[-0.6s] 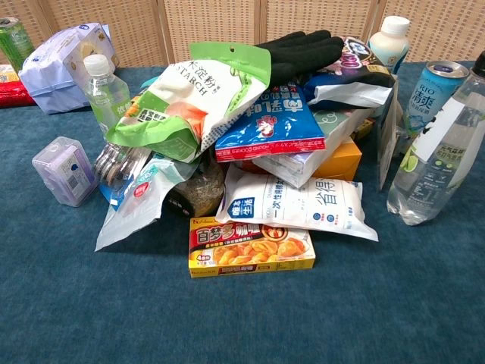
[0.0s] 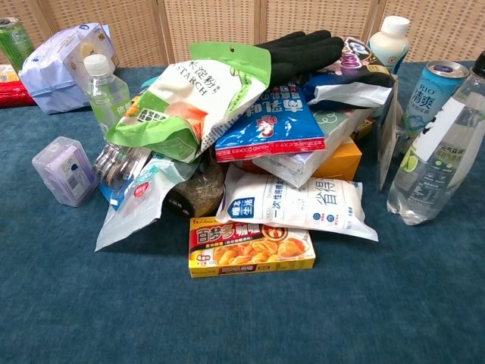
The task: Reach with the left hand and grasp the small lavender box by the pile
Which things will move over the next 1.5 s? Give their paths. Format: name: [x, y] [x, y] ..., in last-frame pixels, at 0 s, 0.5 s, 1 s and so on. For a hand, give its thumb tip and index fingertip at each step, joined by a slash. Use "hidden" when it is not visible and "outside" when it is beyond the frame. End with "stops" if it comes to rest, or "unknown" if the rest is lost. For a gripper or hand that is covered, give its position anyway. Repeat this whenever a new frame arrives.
small lavender box: [65, 171] [65, 171] [63, 172] [55, 174]
left robot hand: outside [37, 200]/[82, 114] [65, 201]/[103, 134] [80, 190]/[92, 154]

